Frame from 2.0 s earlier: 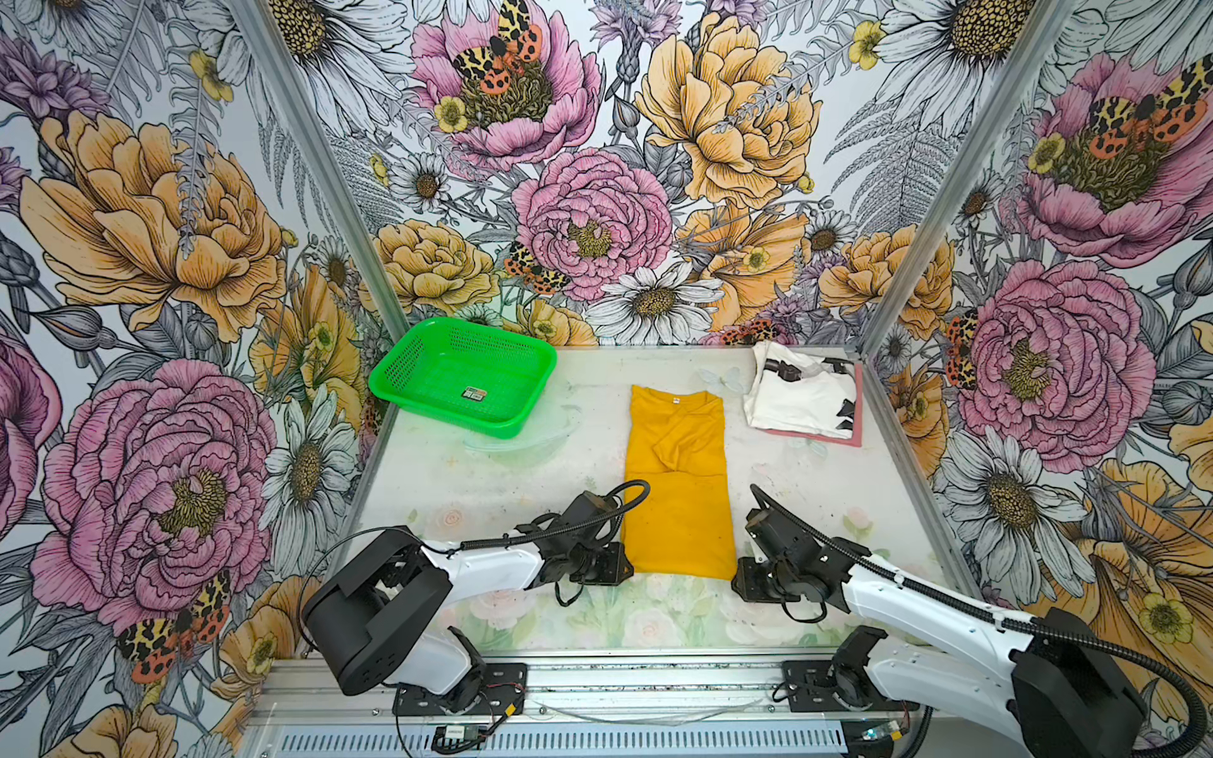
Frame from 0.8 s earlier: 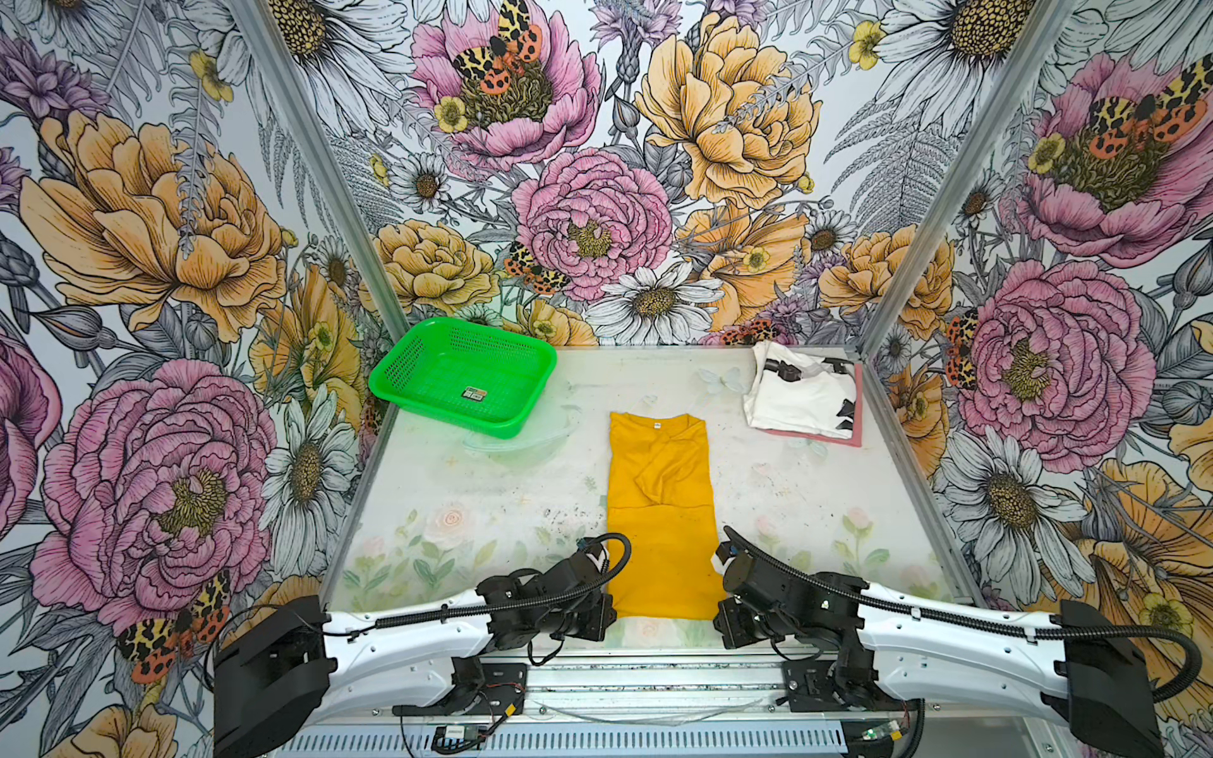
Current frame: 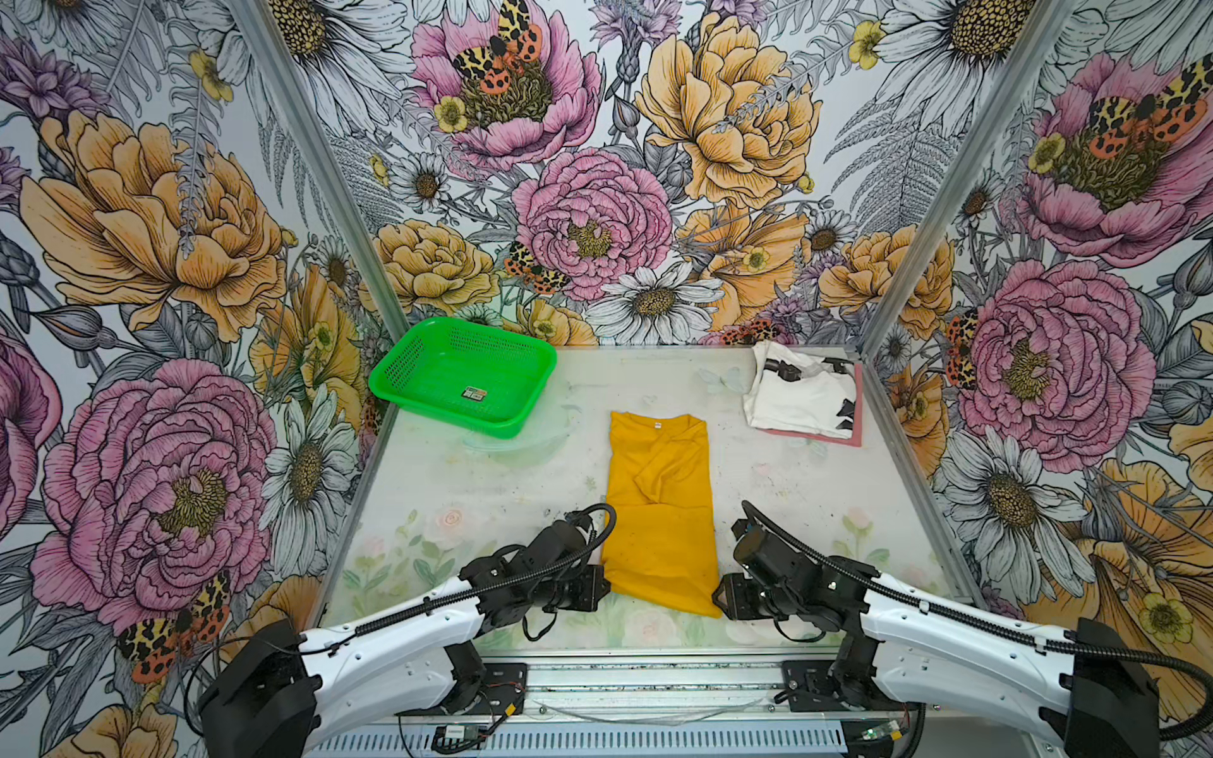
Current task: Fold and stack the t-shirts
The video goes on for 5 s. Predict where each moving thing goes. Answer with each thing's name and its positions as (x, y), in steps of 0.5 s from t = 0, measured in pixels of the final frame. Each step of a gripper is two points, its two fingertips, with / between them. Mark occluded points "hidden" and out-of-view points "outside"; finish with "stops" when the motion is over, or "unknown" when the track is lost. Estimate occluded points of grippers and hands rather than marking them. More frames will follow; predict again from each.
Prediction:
yellow t-shirt: (661, 514) (661, 517) (661, 517) (661, 514) (658, 490) (661, 473) (661, 468) (660, 465) (660, 463) (663, 459) (666, 456)
robot's left gripper: (607, 589)/(608, 589) (602, 605)/(616, 607) (595, 610)/(610, 611) (606, 591)/(607, 591) (610, 534)/(610, 534) (621, 459)/(622, 459) (621, 434)/(621, 434) (624, 421)/(625, 421) (609, 412)/(631, 407) (598, 426)/(633, 420) (621, 485)/(658, 483)
robot's right gripper: (714, 599)/(732, 598) (715, 623)/(735, 620) (714, 619)/(718, 619) (715, 604)/(716, 604) (704, 530)/(705, 531) (710, 467)/(711, 467) (704, 437)/(705, 437) (705, 430)/(706, 431) (700, 416)/(721, 421) (678, 431)/(701, 437) (675, 409)/(696, 416)

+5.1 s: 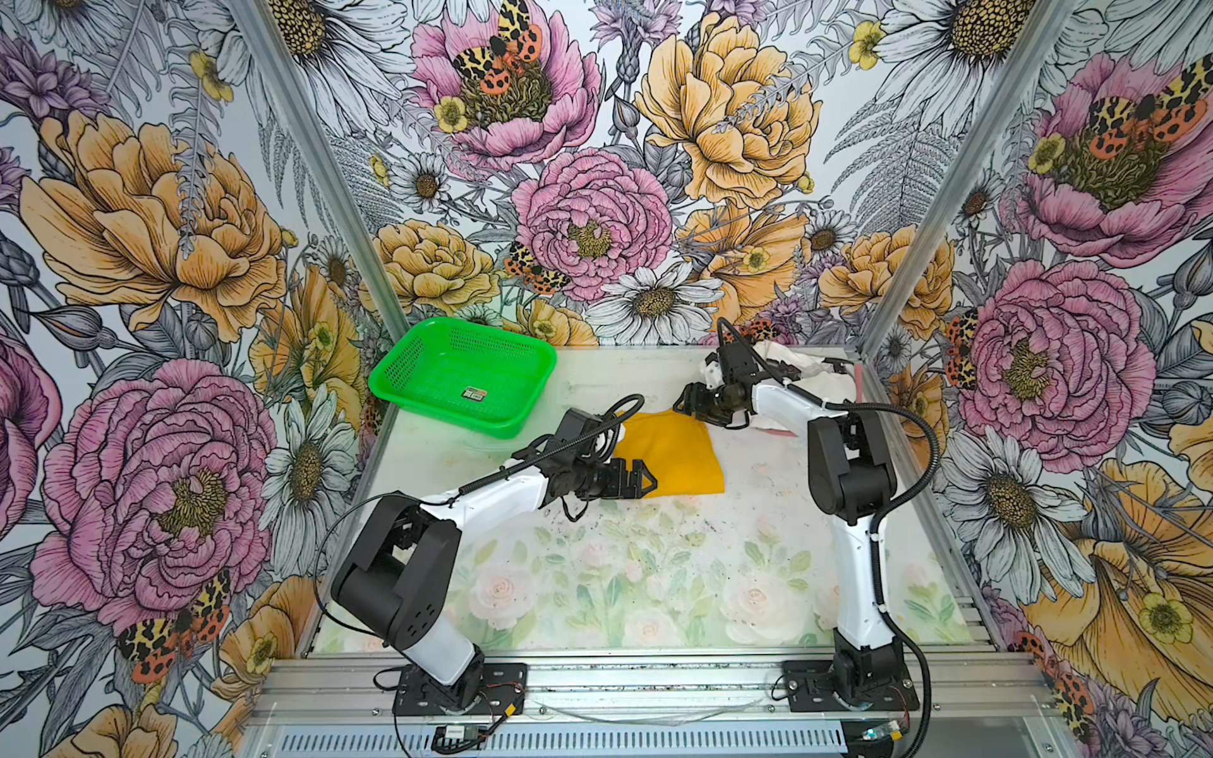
yellow t-shirt: (667, 455) (668, 457) (669, 458) (667, 457) (667, 457) (666, 456) (665, 455) (661, 447) (651, 434) (645, 430) (641, 428)
robot's left gripper: (618, 487)/(656, 484) (642, 462)/(675, 459) (631, 483)/(664, 476) (623, 432)/(655, 425) (641, 445)/(671, 434) (611, 431)/(639, 417) (634, 418)/(664, 411) (676, 445)/(705, 438) (652, 411)/(677, 401) (614, 416)/(641, 406) (580, 463)/(615, 452)
robot's right gripper: (676, 407)/(697, 415) (659, 410)/(689, 420) (642, 407)/(671, 419) (670, 406)/(701, 417) (674, 455)/(702, 469) (677, 464)/(710, 475) (711, 442)/(744, 455) (750, 457)/(786, 474) (745, 469)/(781, 485) (702, 445)/(735, 454) (686, 450)/(697, 452)

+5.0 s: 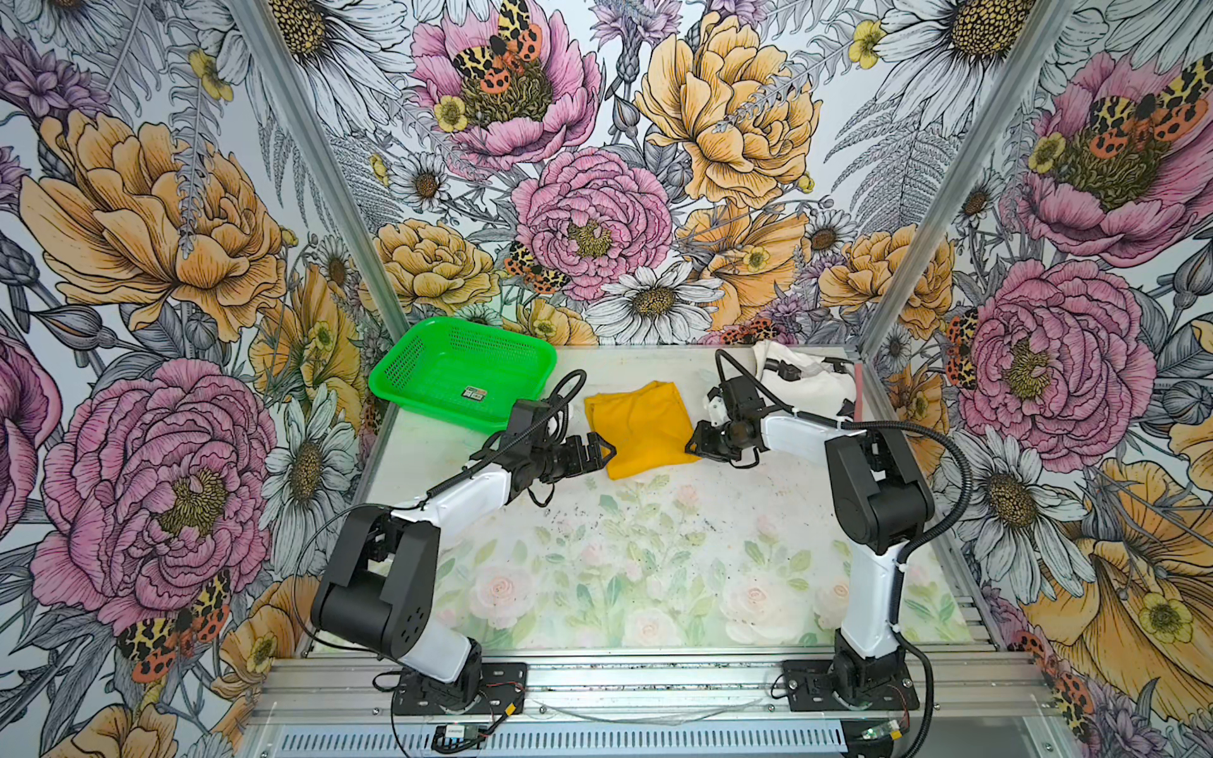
yellow t-shirt: (641, 428) (673, 472) (686, 490) (686, 491) (686, 491) (686, 489) (671, 487) (666, 486) (672, 479) (725, 436) (780, 370)
robot's left gripper: (580, 463)/(615, 452) (581, 471)/(618, 462) (619, 498)/(658, 495) (630, 499)/(659, 496) (645, 487)/(647, 487) (646, 491)/(647, 491) (646, 493)/(647, 493) (648, 494)/(649, 494) (608, 497)/(637, 494) (575, 495)/(606, 489) (560, 502)/(591, 494)
robot's right gripper: (686, 450)/(697, 452) (716, 512)/(719, 513) (740, 505)/(786, 513) (726, 493)/(771, 498) (710, 493)/(752, 500) (686, 486)/(724, 495) (649, 478)/(682, 483) (647, 479)/(659, 481) (662, 477)/(671, 477) (725, 429)/(734, 431) (781, 358)/(790, 362)

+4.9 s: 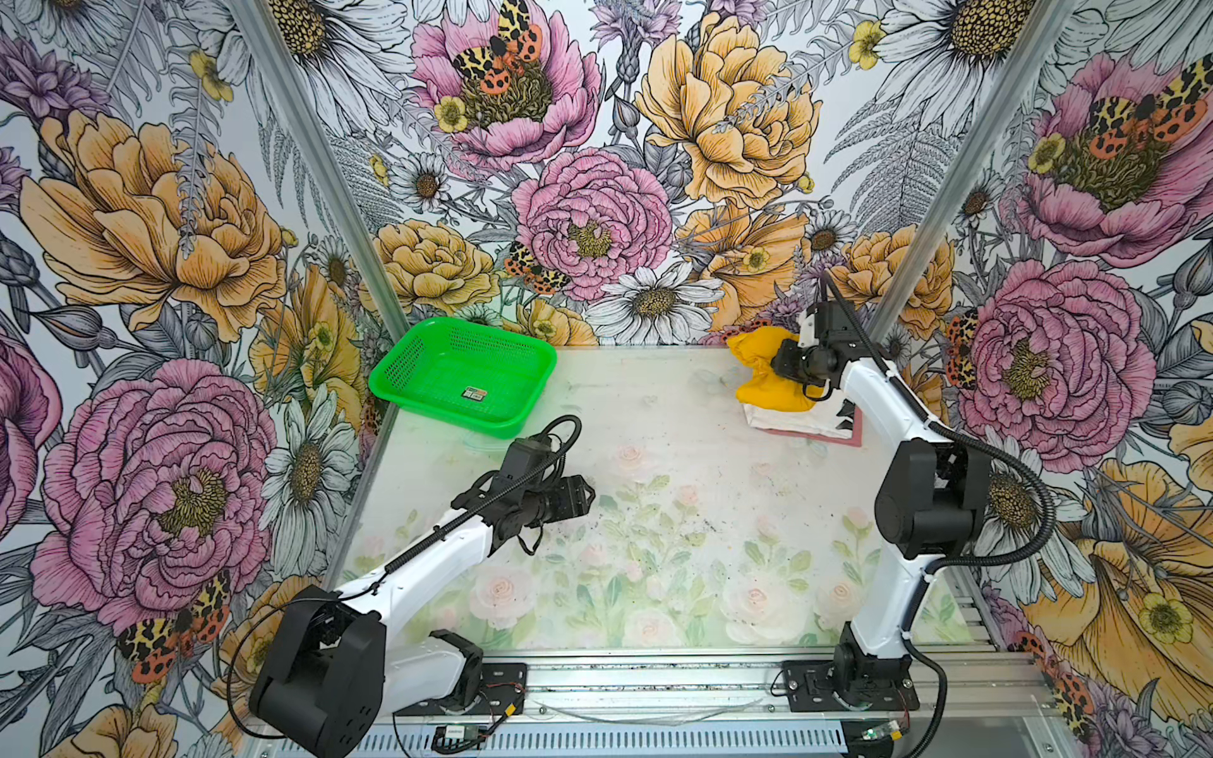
yellow t-shirt: (775, 370) (798, 370) (807, 358) (799, 383) (804, 383) stops
robot's left gripper: (562, 502)/(593, 495) (553, 500)/(584, 491) (551, 503)/(582, 494) (552, 504)/(583, 495) (581, 497)/(612, 491) (611, 489)/(641, 486) stops
robot's right gripper: (773, 362)/(782, 366) (798, 362)/(807, 366) (808, 348)/(821, 355) (800, 376)/(834, 392) (853, 390)/(884, 408) (833, 414)/(850, 424) (837, 413)/(851, 421) (844, 417)/(845, 418) (852, 423)/(853, 423) (856, 388)/(883, 407) (822, 379)/(846, 398)

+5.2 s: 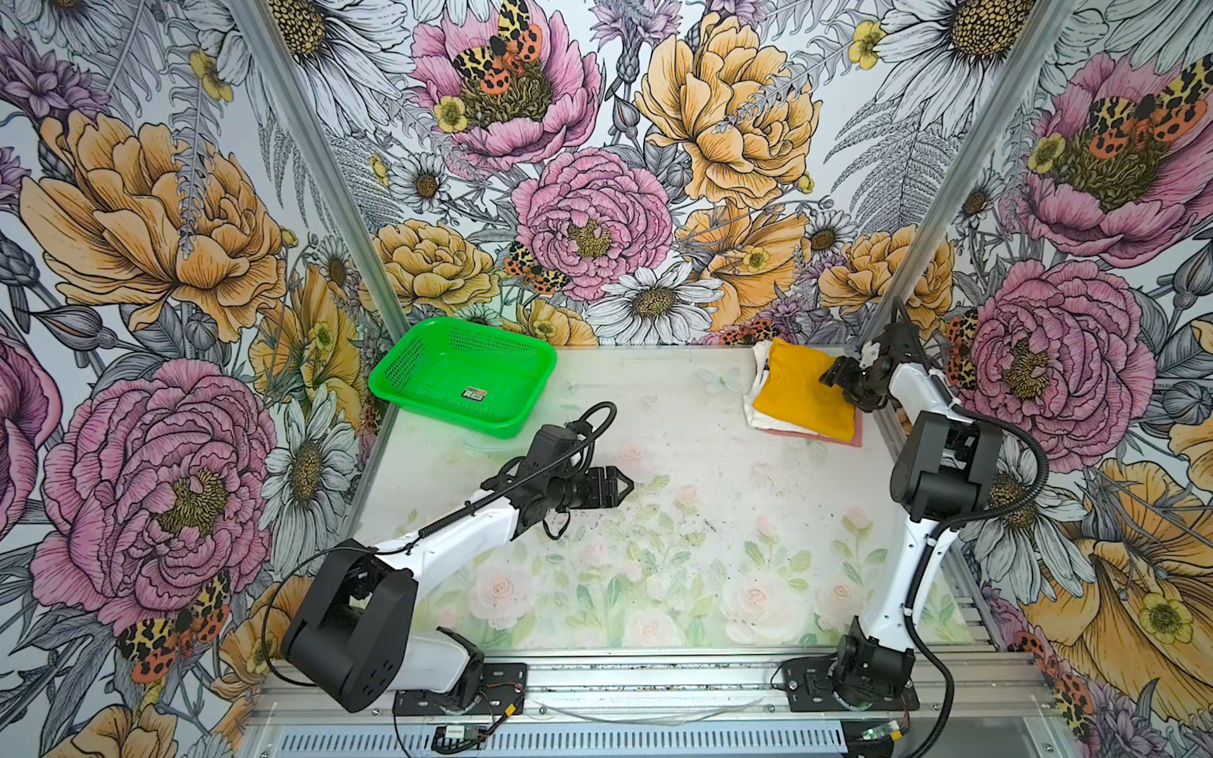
robot's left gripper: (603, 488)/(632, 486) (602, 487)/(631, 485) (595, 487)/(625, 484) (593, 486)/(623, 485) (594, 490)/(625, 490) (587, 478)/(628, 483) (512, 454)/(564, 455) (445, 474)/(498, 464) (444, 461)/(493, 451) (444, 442)/(492, 432) (447, 444)/(494, 435)
robot's right gripper: (821, 378)/(846, 396) (785, 349)/(810, 364) (775, 350)/(799, 364) (754, 363)/(778, 377) (721, 363)/(743, 376) (749, 390)/(783, 397) (768, 459)/(815, 460) (771, 455)/(820, 455) (774, 451)/(823, 449) (790, 440)/(838, 444) (798, 436)/(847, 444)

